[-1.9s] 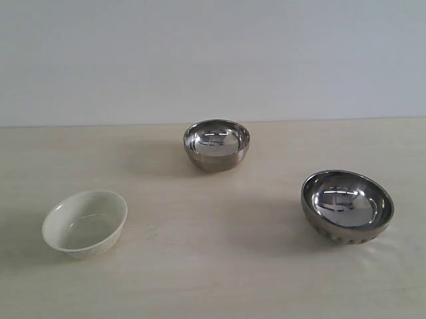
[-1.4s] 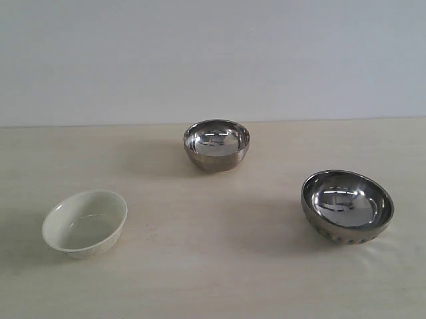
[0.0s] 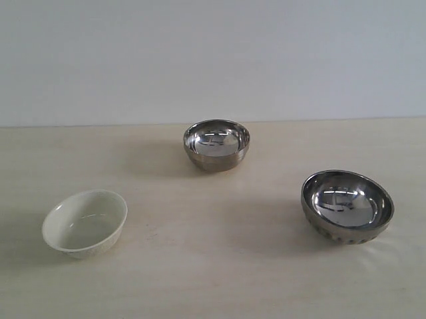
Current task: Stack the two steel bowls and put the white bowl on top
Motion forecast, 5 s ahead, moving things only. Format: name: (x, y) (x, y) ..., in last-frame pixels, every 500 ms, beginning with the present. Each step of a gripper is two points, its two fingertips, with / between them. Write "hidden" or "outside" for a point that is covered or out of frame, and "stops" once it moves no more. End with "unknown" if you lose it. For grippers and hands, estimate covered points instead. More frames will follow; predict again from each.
smooth steel bowl: (217, 146) (217, 146) (217, 146) (217, 146) (217, 146) (217, 146) (217, 146) (217, 145) (216, 142) (215, 133) (221, 119)
robot's right gripper: outside outside outside (319, 40)/(343, 48) (251, 89)/(279, 95) (247, 113)/(272, 117) (242, 129)/(265, 133) (234, 140)/(257, 144) (240, 151)/(243, 151) (239, 117)/(243, 117) (250, 121)/(254, 121)

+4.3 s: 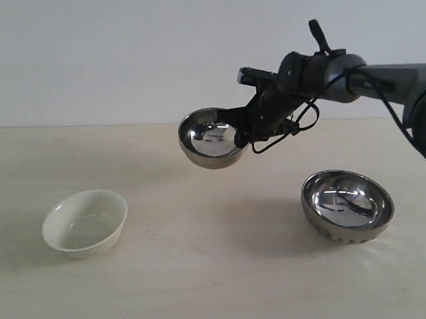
smooth steel bowl: (212, 138) (219, 124) (225, 156) (224, 199) (222, 218) (223, 222) (224, 226) stops
robot's right gripper: (240, 139)/(243, 139) (242, 116)/(246, 117) (262, 149)/(266, 149) (256, 218)/(259, 218) (259, 225)/(263, 225) (256, 226)/(259, 226) (247, 225)/(269, 229) (242, 196)/(267, 201) (290, 128)/(315, 136) (404, 103)/outside (396, 142)/(424, 149)

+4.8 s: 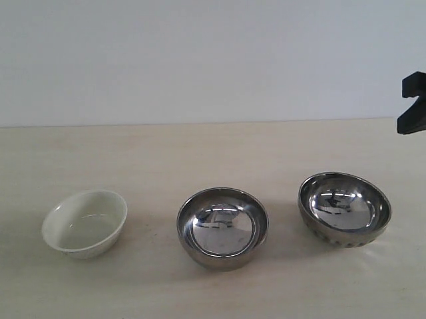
steel bowl with dimpled base: (344, 209) (344, 209) (344, 209) (344, 209) (346, 200) (317, 165) (258, 167) (230, 188) (228, 197) (228, 208) (226, 218)
robot's right gripper: (400, 123)/outside (387, 166)/(415, 173) (380, 193)/(407, 199) (372, 209)/(398, 215) (383, 200)/(384, 200) (369, 164)/(370, 164) (285, 164)/(286, 165) (262, 185)/(263, 185) (263, 198)/(263, 198) (262, 197)/(263, 197) (252, 197)/(273, 198)

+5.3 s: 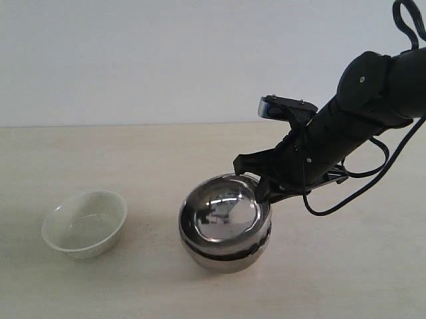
robot's right gripper: (260, 197)/(266, 198) (263, 199)/(263, 199) (262, 199)/(264, 199) (255, 197)/(270, 198) (263, 194)/(264, 194) (263, 195)/(266, 196) (264, 205)/(266, 205) (263, 192)/(265, 192) (267, 170)/(269, 170) (260, 154)/(279, 148) (186, 165)/(212, 145)

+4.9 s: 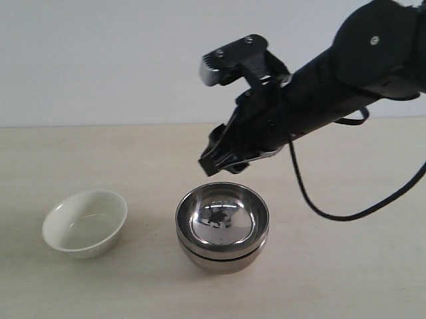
white ceramic bowl: (85, 224) (85, 224) (85, 224) (85, 224) (85, 224) (102, 215) (108, 194) (118, 154) (149, 156) (185, 171) (214, 184)
robot's right gripper: (206, 163)/(231, 144) (113, 194)/(140, 170) (80, 249)/(101, 217) (85, 272)/(96, 237) (87, 272)/(97, 237) (91, 252)/(91, 251) (97, 231)/(97, 230) (96, 175)/(96, 175) (128, 155)/(128, 155) (182, 169)/(182, 169) (192, 208)/(192, 208)

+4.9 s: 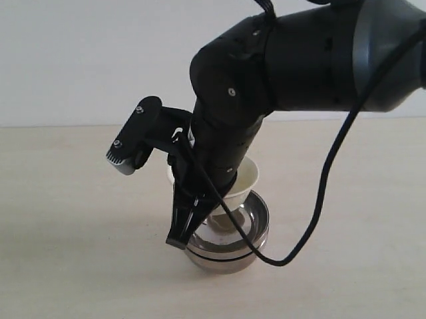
white ceramic bowl: (214, 182) (215, 193) (217, 199) (221, 196) (226, 196) (223, 211) (221, 217) stops
robot's right gripper: (192, 204)/(192, 204) (192, 216)/(192, 216) (195, 221)/(195, 221) (199, 218)/(199, 217) (204, 216)/(204, 215) (198, 225)/(205, 213) (196, 227)/(208, 206) (232, 193)/(246, 177) (266, 126)/(270, 123) (309, 134)/(310, 134) (423, 167)/(423, 167)

